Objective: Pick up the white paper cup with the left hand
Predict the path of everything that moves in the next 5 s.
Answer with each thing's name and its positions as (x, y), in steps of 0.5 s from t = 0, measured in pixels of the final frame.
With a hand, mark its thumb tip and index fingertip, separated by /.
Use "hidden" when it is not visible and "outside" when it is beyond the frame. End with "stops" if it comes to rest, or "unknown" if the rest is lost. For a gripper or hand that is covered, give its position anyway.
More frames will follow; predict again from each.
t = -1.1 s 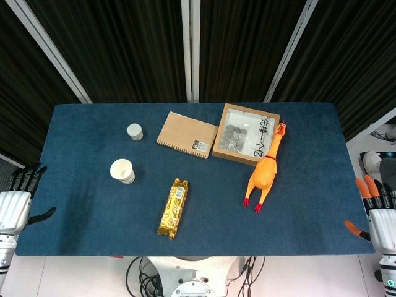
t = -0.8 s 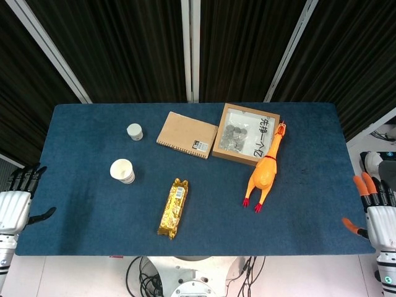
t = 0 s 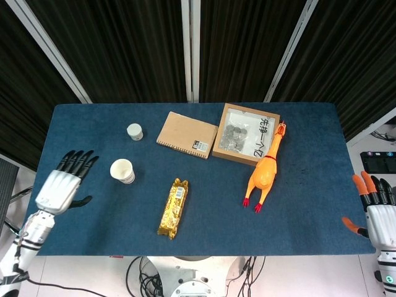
white paper cup: (123, 171) hidden (123, 171) (123, 171) (130, 170) (133, 168) (131, 173) stops
left robot hand: (92, 197)/(98, 157) (133, 185)/(152, 152) (128, 181)/(142, 154) (126, 181)/(134, 159) (129, 180)/(138, 158) (133, 179)/(136, 157) (132, 184)/(136, 159) (131, 183)/(138, 154) (134, 182)/(140, 162) (137, 186)/(150, 160) (136, 183)/(147, 162)
right robot hand: (343, 218)/(354, 175) (348, 217)/(363, 174) (346, 217)/(360, 175) (345, 218)/(358, 176) stops

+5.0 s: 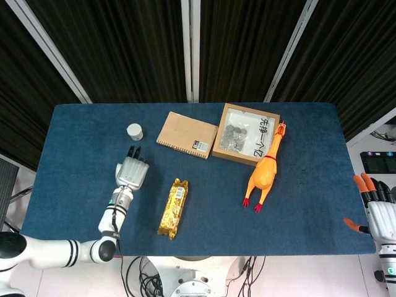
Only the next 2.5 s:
white paper cup: (129, 173) (141, 170) (146, 165) (135, 167) (137, 169) (134, 171)
left robot hand: (136, 183)/(147, 162) (148, 180)/(155, 157) (152, 173)/(152, 153) (142, 172)/(139, 153) (142, 176)/(138, 151) (130, 173)/(118, 134)

